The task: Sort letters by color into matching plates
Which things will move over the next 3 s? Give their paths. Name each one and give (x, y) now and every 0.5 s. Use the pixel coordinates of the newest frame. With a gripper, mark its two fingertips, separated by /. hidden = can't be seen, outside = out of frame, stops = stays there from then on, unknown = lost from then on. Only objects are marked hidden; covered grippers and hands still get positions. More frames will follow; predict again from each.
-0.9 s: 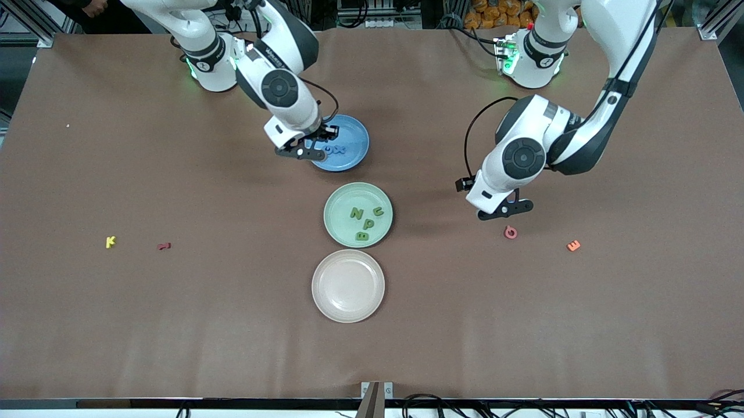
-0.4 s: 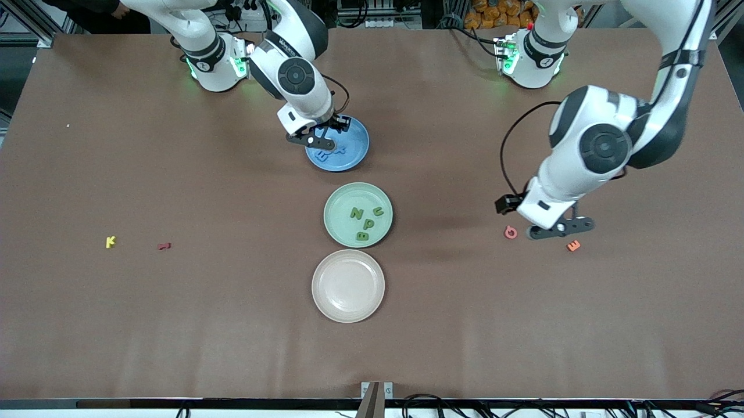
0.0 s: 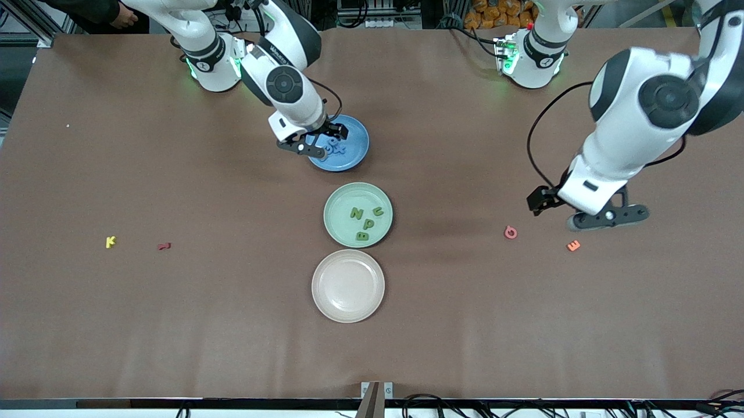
robot's left gripper: (537, 213)/(577, 207) (567, 184)/(614, 184) (591, 161)/(641, 163) (597, 154)/(647, 157) (587, 151)/(635, 156) (595, 152)/(646, 156) (594, 152)/(646, 156)
robot's right gripper: (308, 131)/(337, 138) (274, 136)/(306, 146) (203, 148)/(241, 153) (108, 168)/(149, 171) (48, 178)/(93, 176) stops

